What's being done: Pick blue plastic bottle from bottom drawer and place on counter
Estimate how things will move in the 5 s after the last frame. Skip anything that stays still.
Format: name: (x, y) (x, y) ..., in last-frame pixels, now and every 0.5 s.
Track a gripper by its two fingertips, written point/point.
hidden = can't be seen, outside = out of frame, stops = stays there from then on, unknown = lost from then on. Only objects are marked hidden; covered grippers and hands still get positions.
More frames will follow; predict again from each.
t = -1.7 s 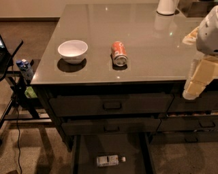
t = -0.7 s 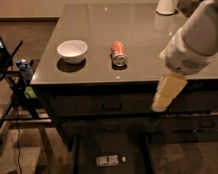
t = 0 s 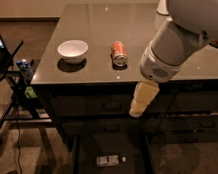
robot gripper: (135, 115)/(141, 65) (137, 130)/(143, 84) (140, 138)/(143, 93) (141, 142)/(145, 97) (143, 146)/(147, 102) (146, 150)/(149, 108) (149, 155)/(151, 114) (149, 161)/(150, 122) (146, 164)/(147, 127) (143, 167)/(143, 132) (138, 167)/(137, 135)

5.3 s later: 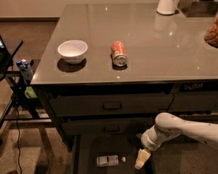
robot gripper: (138, 167)/(137, 136) (138, 172)/(136, 144) (132, 173)/(131, 145) (124, 172)/(124, 144) (120, 172)/(120, 145) (117, 173)/(118, 146) (114, 173)/(115, 148) (114, 173)/(115, 147) (114, 173)/(115, 147) (113, 173)/(114, 147) (112, 173)/(112, 148)

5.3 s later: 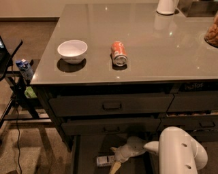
clear plastic bottle with blue-white label: (110, 161) (110, 161) (110, 162) (110, 162) (110, 163) (111, 163) (113, 165) (114, 167) (116, 165) (123, 159) (131, 152)
robot gripper: (111, 173)/(111, 149) (110, 173)/(110, 151) (108, 169)/(109, 155) (108, 168)/(109, 155) (108, 169)/(109, 156) (109, 169)/(110, 156) (111, 171)/(113, 158) (111, 173)/(114, 159) (113, 171)/(116, 157) (120, 166)/(124, 152) (127, 158)/(133, 145)

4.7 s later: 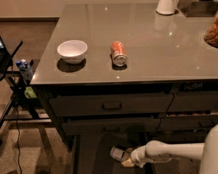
clear plastic bottle with blue-white label: (125, 158) (131, 152) (134, 149) (138, 143) (140, 139) (143, 138) (149, 136) (154, 133) (162, 127) (171, 114) (178, 100)
robot gripper: (122, 164)/(126, 150) (127, 158)/(132, 144) (129, 154)/(135, 141) (133, 149)/(139, 136) (135, 146)/(142, 132) (138, 145)/(145, 131) (143, 144)/(151, 129) (147, 141)/(156, 125) (154, 135)/(164, 118) (163, 122)/(174, 105) (170, 109)/(183, 91)

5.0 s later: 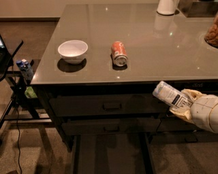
clear plastic bottle with blue-white label: (178, 100) (181, 93) (187, 82) (185, 77) (178, 68) (171, 60) (163, 57) (161, 59) stops
robot gripper: (170, 109)/(183, 91) (172, 103)/(185, 84) (176, 91)/(191, 72) (174, 87)/(189, 68) (169, 79)/(182, 59) (162, 70)/(176, 52) (155, 67)/(168, 49) (154, 67)/(165, 51) (153, 67)/(164, 51) stops

